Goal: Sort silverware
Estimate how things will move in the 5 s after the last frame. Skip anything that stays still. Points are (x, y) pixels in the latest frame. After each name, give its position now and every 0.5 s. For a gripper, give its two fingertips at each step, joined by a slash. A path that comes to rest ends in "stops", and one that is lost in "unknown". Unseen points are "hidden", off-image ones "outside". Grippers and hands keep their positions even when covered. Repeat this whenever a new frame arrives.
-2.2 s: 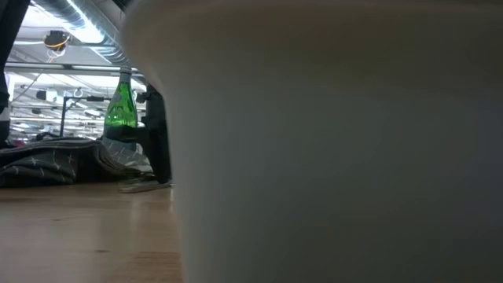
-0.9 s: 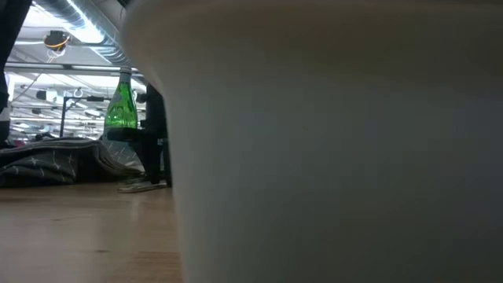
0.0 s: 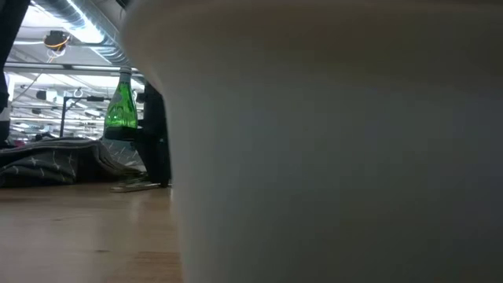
silver utensil: (146, 187) (149, 186) (155, 175) hidden hidden hidden hidden hidden hidden hidden hidden
black robot gripper: (156, 183)/(165, 186) (156, 182)/(166, 186) (161, 171)/(171, 174) (172, 144)/(182, 146) (204, 122)/(214, 124) (235, 128)/(246, 131) (261, 134)/(273, 136) (269, 134)/(281, 136) (281, 136)/(293, 139) (294, 140)/(305, 142) (303, 143)/(314, 145)

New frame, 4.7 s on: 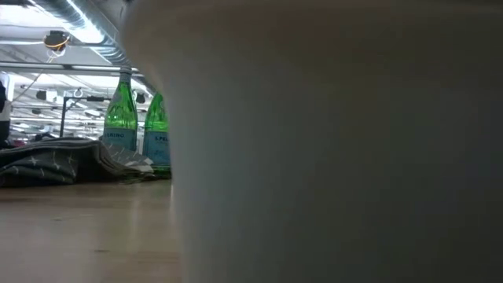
black robot gripper: (299, 141)/(310, 143) (305, 145)/(317, 146) (312, 148)/(324, 150) (314, 149)/(326, 151) (314, 149)/(326, 151) (311, 148)/(323, 150) (294, 143)/(306, 144) (262, 138)/(274, 140) (249, 138)/(261, 139) (246, 138)/(258, 139) (244, 138)/(255, 139)

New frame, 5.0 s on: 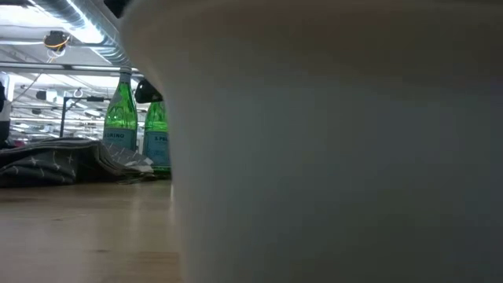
black robot gripper: (244, 138)/(255, 139) (240, 138)/(262, 139) (234, 138)/(259, 139) (224, 141)/(248, 143) (202, 159)/(224, 160) (193, 173)/(211, 174) (191, 181)/(208, 181) (194, 182)/(208, 182) (200, 182)/(206, 182) (210, 169)/(216, 169) (220, 156)/(227, 156)

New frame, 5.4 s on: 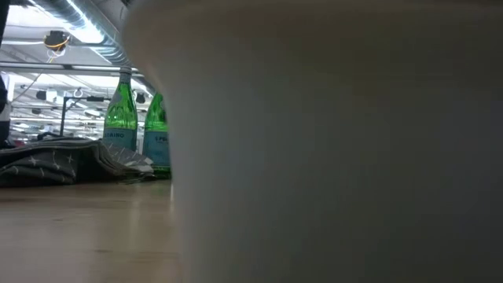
black robot gripper: (228, 145)/(235, 145) (257, 131)/(265, 131) (284, 136)/(291, 136) (300, 144)/(309, 144) (301, 148)/(314, 148) (286, 144)/(305, 144) (248, 136)/(266, 136) (196, 149)/(211, 150) (142, 161)/(152, 164) (143, 167)/(152, 168) (144, 172)/(153, 172)

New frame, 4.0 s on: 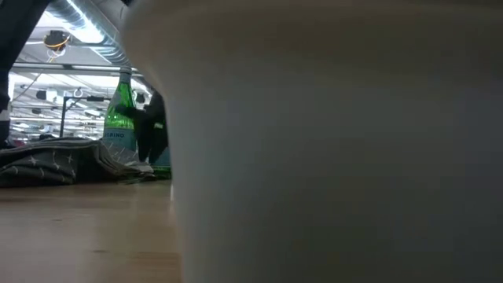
black robot gripper: (142, 161)/(152, 164) (143, 167)/(152, 168) (144, 172)/(153, 172) (144, 177)/(152, 176) (139, 179)/(148, 178) (134, 180)/(144, 180) (150, 174)/(159, 174) (167, 168)/(175, 168) (188, 159)/(194, 159) (219, 140)/(227, 140) (243, 134)/(251, 134)

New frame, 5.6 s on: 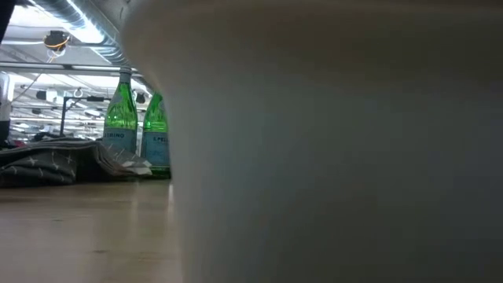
black robot gripper: (263, 138)/(271, 138) (268, 142)/(277, 142) (270, 145)/(282, 145) (267, 144)/(286, 144) (264, 129)/(283, 129) (251, 91)/(270, 93) outside outside (121, 40)/(125, 54) (118, 26)/(119, 40) (118, 43)/(123, 55)

